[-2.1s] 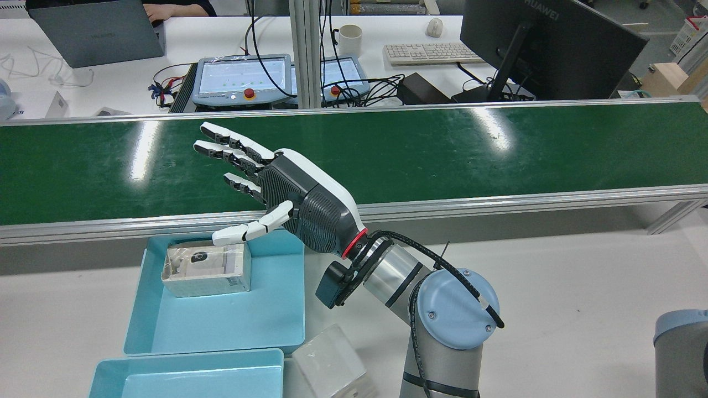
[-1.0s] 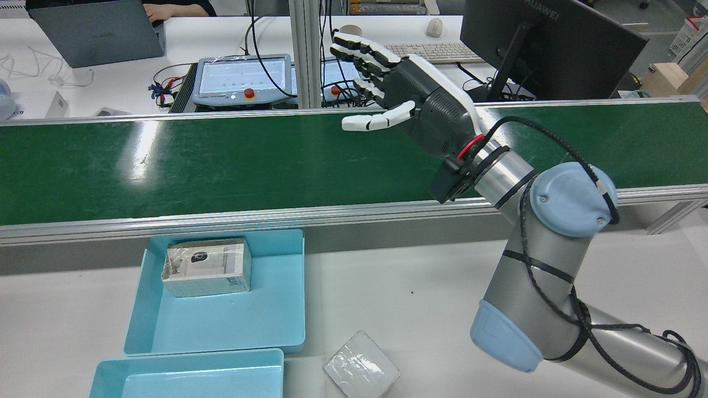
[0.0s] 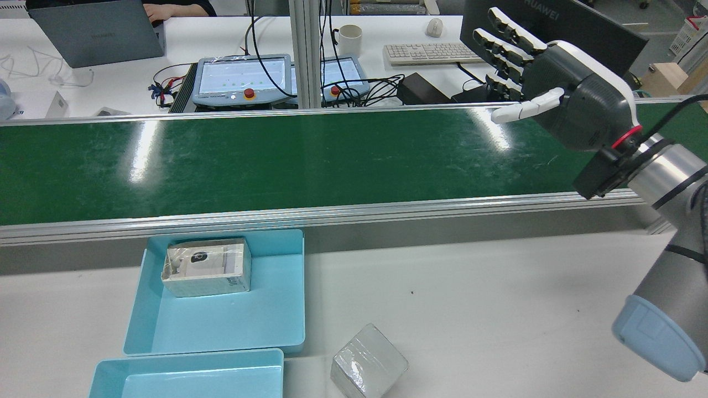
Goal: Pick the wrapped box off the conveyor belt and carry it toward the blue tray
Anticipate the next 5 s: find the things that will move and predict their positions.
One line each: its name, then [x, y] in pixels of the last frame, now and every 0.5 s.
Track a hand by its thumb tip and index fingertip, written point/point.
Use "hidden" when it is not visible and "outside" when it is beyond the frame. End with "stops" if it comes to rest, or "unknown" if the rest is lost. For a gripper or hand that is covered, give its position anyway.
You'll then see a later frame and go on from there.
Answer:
plastic-wrapped white product box: hidden [1, 153] [3, 149] [6, 146] [14, 137] [22, 133] [35, 132] [55, 130] [72, 129] [89, 128] [103, 128]
black and white robot hand: [493, 116]/[491, 10] [554, 91]/[544, 0] [548, 87]/[537, 9] [533, 90]/[522, 13] [502, 89]/[484, 12] [486, 97]/[471, 19] stops

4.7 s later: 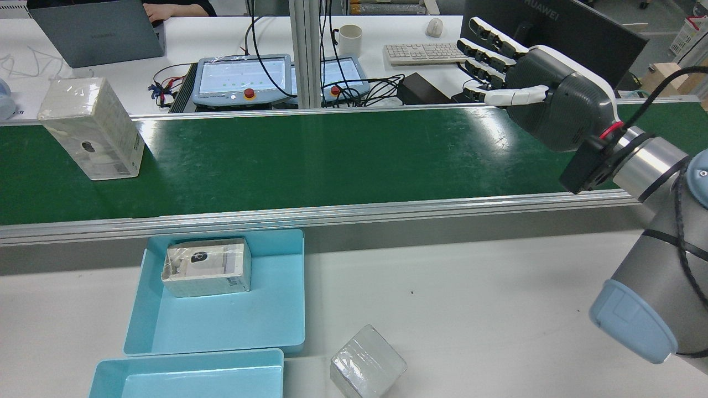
plastic-wrapped white product box: [94, 128] [111, 128] [128, 127] [147, 126] [169, 125] [187, 124] [203, 123] [220, 122] [238, 121] [259, 121] [274, 121]
black and white robot hand: [486, 98]/[470, 20] [485, 98]/[470, 21] [485, 98]/[469, 22] [484, 97]/[466, 25] [480, 97]/[464, 27] [475, 96]/[461, 25] [463, 94]/[453, 19] [451, 92]/[445, 13] [428, 100]/[426, 19] [381, 130]/[384, 54] [348, 141]/[356, 67]

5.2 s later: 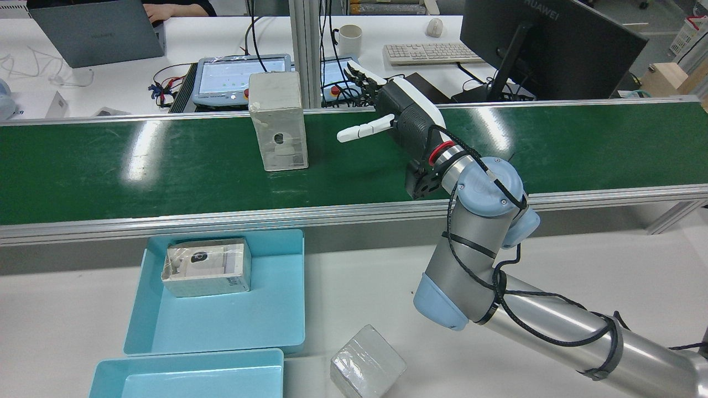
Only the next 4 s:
plastic-wrapped white product box: [278, 121] [299, 119] [317, 120] [321, 129] [325, 139] [305, 157] [257, 186] [208, 214] [184, 229]
black and white robot hand: [338, 137]/[348, 63] [326, 135]/[336, 64] [321, 140]/[329, 73] [320, 128]/[326, 73] [319, 115]/[323, 74] [295, 129]/[298, 88] [245, 175]/[246, 117] [195, 221]/[194, 147] [169, 244]/[168, 161]

